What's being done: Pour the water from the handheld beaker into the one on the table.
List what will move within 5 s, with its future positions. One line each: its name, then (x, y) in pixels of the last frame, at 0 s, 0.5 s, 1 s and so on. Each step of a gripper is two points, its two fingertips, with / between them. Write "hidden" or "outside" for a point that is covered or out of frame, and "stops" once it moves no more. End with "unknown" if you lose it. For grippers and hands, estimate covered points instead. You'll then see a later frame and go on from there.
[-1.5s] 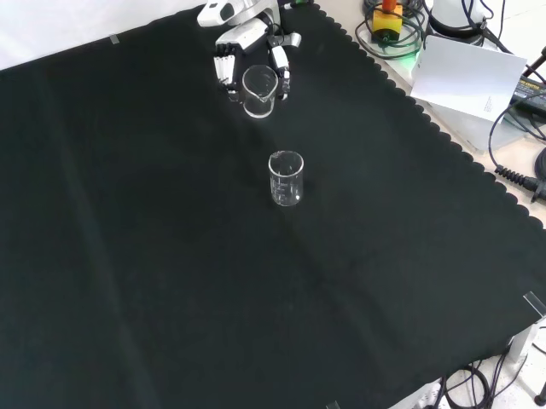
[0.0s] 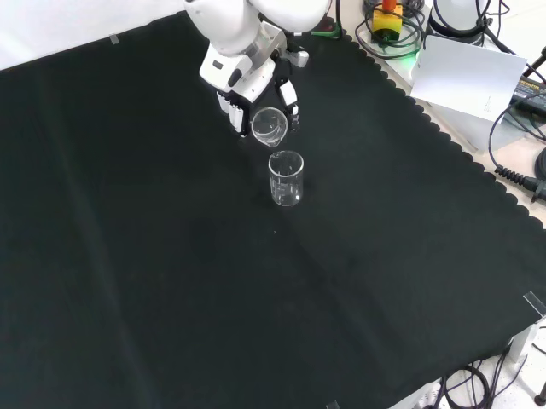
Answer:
clear glass beaker: (269, 126) (273, 130) (276, 129) (279, 128) stops
white two-finger robot gripper: (244, 136)/(293, 128) (249, 141)/(298, 129) (252, 140)/(302, 126) (254, 140)/(304, 125) (256, 141)/(305, 126) stops

